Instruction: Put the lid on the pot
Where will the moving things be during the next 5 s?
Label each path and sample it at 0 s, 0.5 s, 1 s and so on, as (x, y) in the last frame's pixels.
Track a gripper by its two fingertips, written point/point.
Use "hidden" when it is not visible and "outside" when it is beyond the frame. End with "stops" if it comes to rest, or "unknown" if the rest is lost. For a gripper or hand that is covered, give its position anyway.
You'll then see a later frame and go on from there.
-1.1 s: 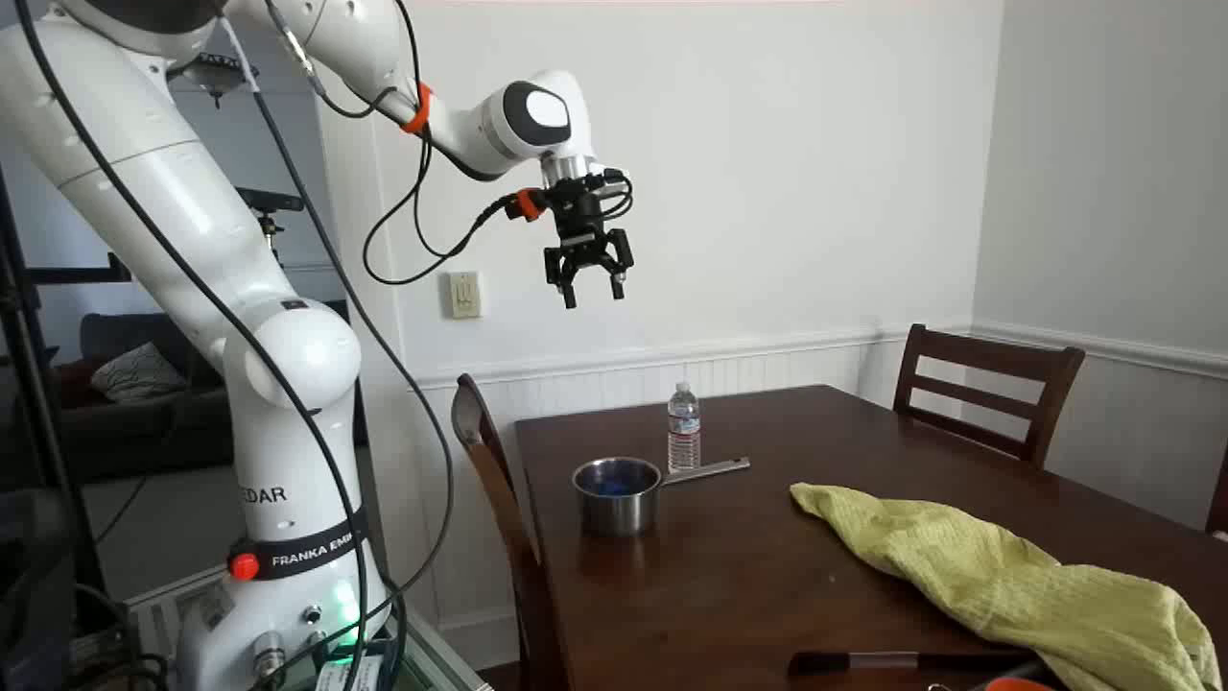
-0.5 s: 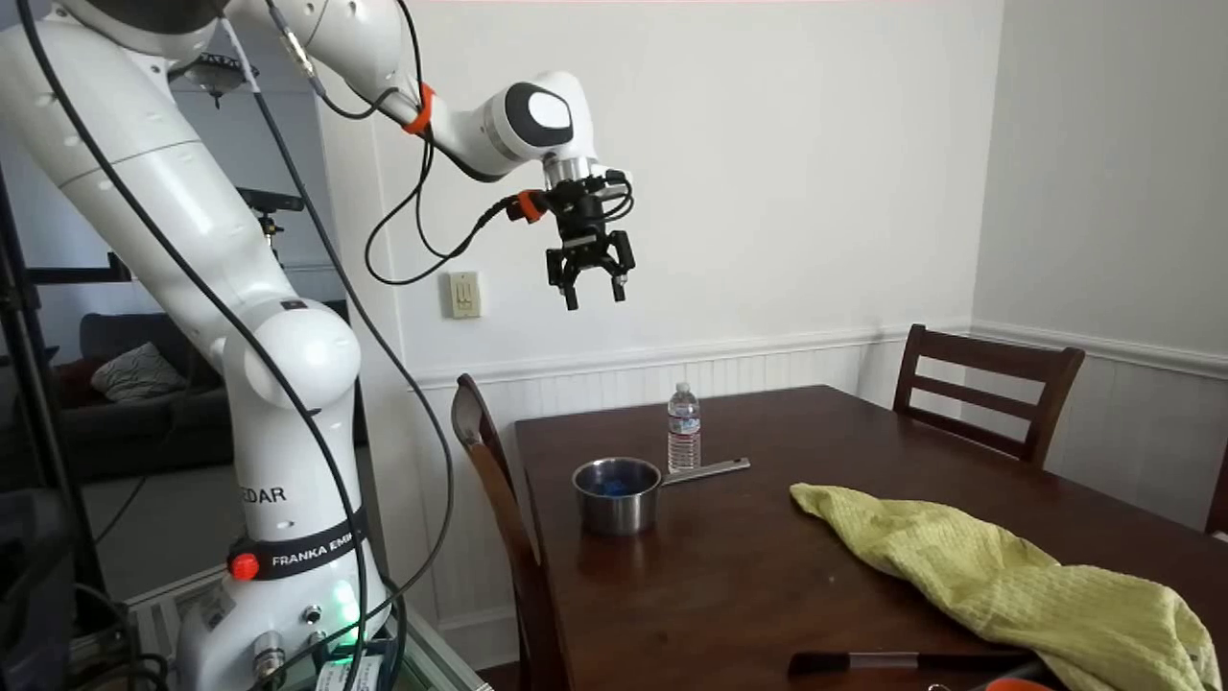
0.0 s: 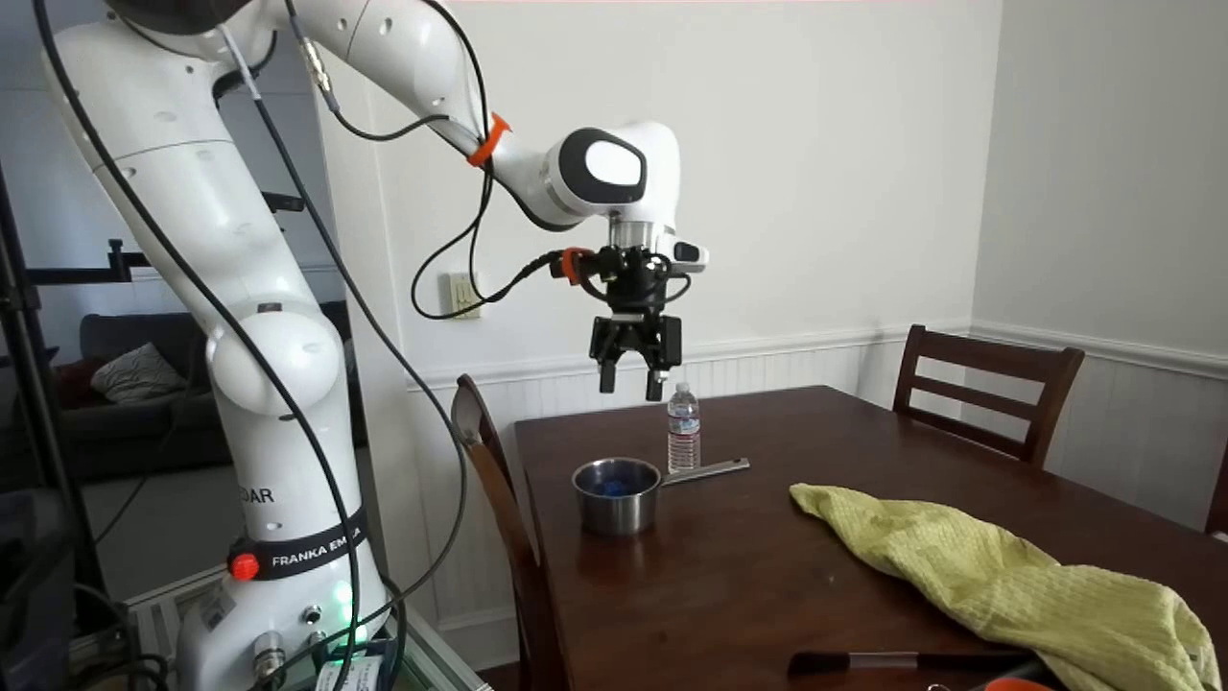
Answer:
gripper: (654, 397)/(610, 391) (660, 550)/(633, 512) (666, 568)/(642, 525) (718, 609)/(710, 547) outside/(720, 647) outside outside outside outside outside outside

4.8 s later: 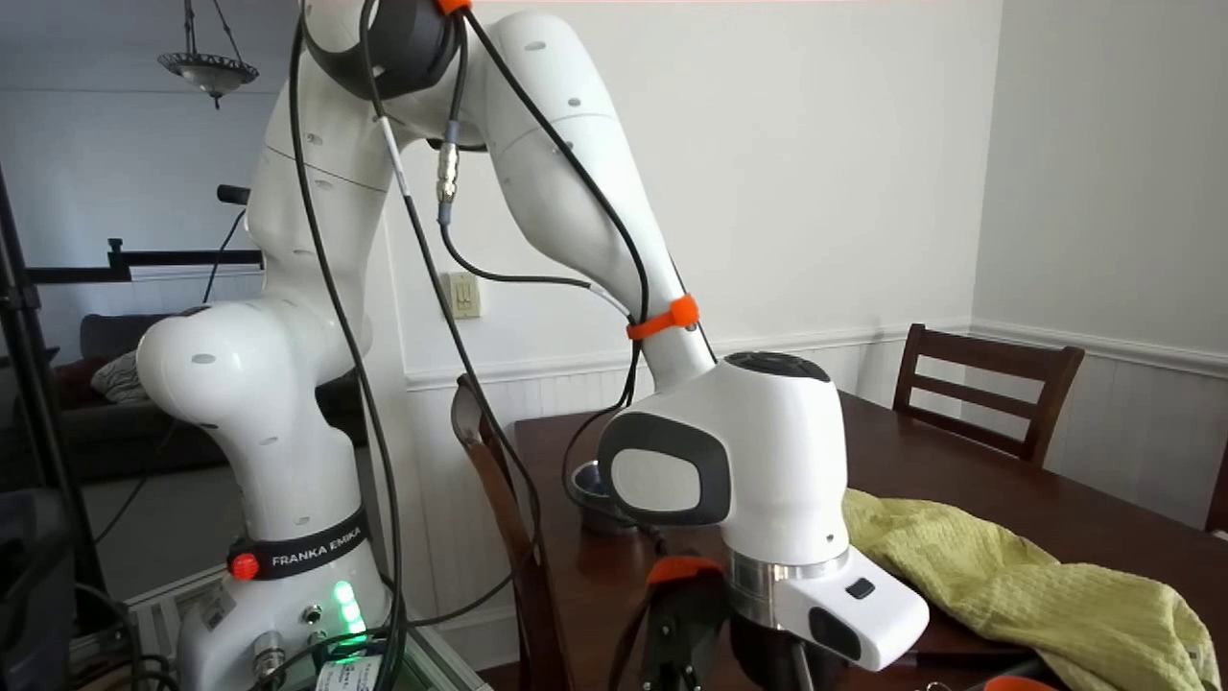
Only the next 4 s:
metal pot lid: hidden (762, 626) (725, 521) (692, 483) (649, 460) (626, 451) (626, 457) (617, 467) (612, 474)
gripper: outside (773, 686)/(766, 673) (723, 473)/(715, 469) (705, 458)/(697, 454) (639, 422)/(632, 421) (633, 436)/(626, 436) (632, 441)/(625, 441) (625, 449)/(617, 449) (619, 457)/(609, 457)

